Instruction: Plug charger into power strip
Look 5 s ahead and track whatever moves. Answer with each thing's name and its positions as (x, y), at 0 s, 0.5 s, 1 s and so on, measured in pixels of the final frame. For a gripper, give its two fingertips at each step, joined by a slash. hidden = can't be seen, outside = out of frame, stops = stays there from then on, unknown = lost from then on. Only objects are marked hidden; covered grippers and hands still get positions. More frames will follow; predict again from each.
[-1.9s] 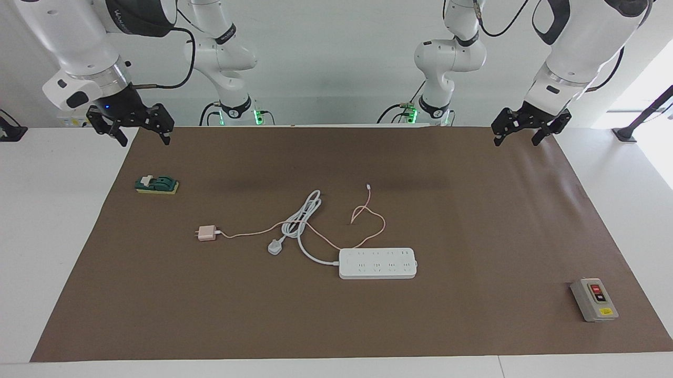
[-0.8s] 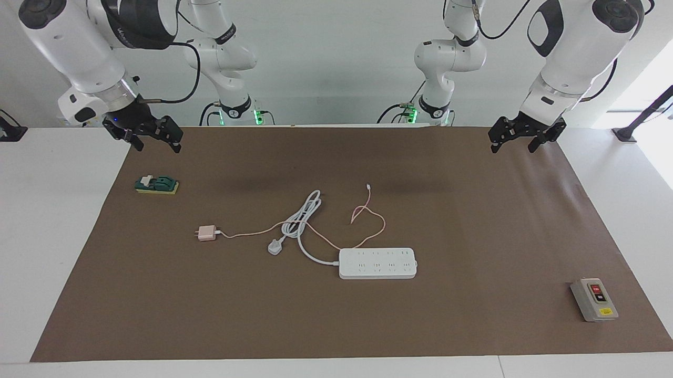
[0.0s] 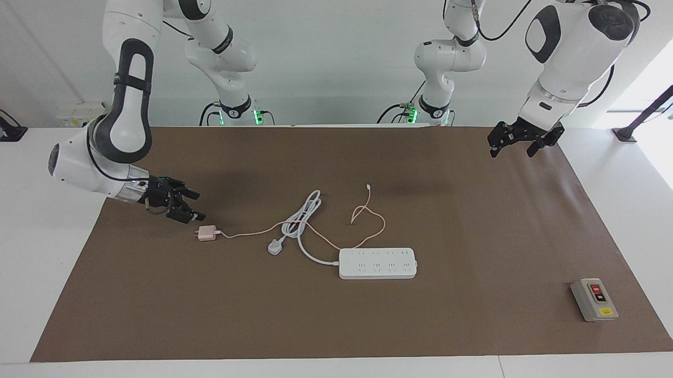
pink charger with cable: (207, 233) (207, 233) (207, 233) (207, 231) (207, 232) (214, 233) (249, 220) (292, 208) (354, 196) (377, 186) (384, 189)
robot's left gripper: (495, 154)/(529, 153) (489, 159)/(524, 159) (484, 167)/(518, 167) (485, 170)/(519, 170) (471, 173)/(499, 180) (438, 166)/(454, 180) (419, 162)/(421, 178) (409, 163)/(404, 179) (406, 172)/(400, 190) (411, 184)/(405, 202) (406, 186)/(401, 203)
robot's right gripper: (198, 198)/(204, 217) (207, 210)/(208, 232) (205, 215)/(204, 239) (204, 221)/(203, 243) (207, 228)/(206, 241) (212, 229)/(211, 241) (242, 218)/(243, 231) (288, 203)/(288, 218) (349, 191)/(351, 205) (370, 182)/(373, 195) (377, 183)/(380, 196)

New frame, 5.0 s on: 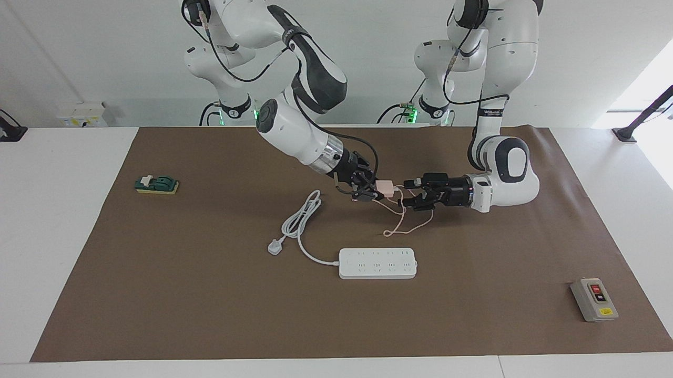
robot's left gripper: (406, 186)/(401, 203) (404, 183)/(398, 199) (404, 181)/(398, 198) (402, 179)/(396, 197) (401, 180)/(396, 200) (397, 183)/(392, 203) (392, 183)/(387, 203) (389, 185)/(385, 203) (384, 194)/(383, 201) stops
robot's right gripper: (378, 184)/(380, 197) (374, 194)/(376, 208) (377, 192)/(379, 207) (377, 192)/(380, 207) (377, 192)/(380, 207) (377, 192)/(380, 207) (377, 192)/(380, 207) (376, 193)/(379, 207) stops

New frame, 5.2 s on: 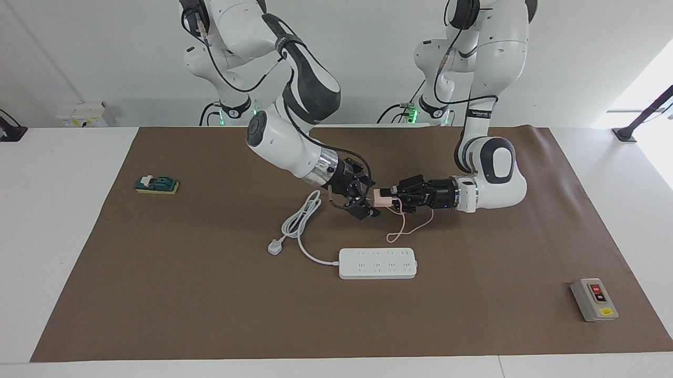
pink charger with cable: (382, 198) (387, 202) (403, 205) (447, 188) (476, 162) (484, 159) (485, 168) (458, 194) (426, 223) (408, 243) (412, 248)
robot's left gripper: (383, 194)/(382, 201) (386, 198)/(386, 204) (403, 201)/(404, 207) (444, 190)/(450, 194) (471, 153)/(480, 155) (484, 156)/(494, 157) (486, 167)/(495, 164) (447, 194)/(449, 186) (420, 237)/(419, 228) (405, 247)/(404, 237) (414, 252)/(413, 242)
robot's right gripper: (372, 186)/(376, 214) (345, 193)/(345, 223) (298, 192)/(295, 223) (239, 177)/(245, 202) (204, 166)/(223, 183) (171, 159)/(202, 166) (136, 144)/(174, 144) (132, 145)/(169, 145) (130, 149)/(168, 149) (130, 146)/(168, 146) (133, 145)/(172, 145)

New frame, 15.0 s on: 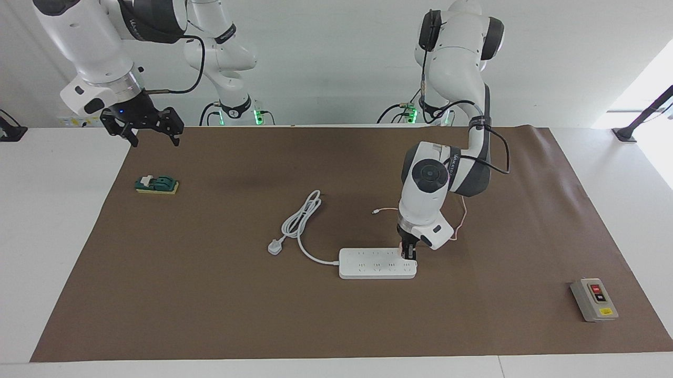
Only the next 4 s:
robot's left gripper: (406, 255)/(406, 245) (426, 265)/(423, 240) (462, 254)/(457, 225) (518, 225)/(527, 200) (540, 182)/(567, 169) (529, 153)/(563, 150) (517, 148)/(551, 146) (513, 149)/(546, 146) (508, 150)/(541, 147)

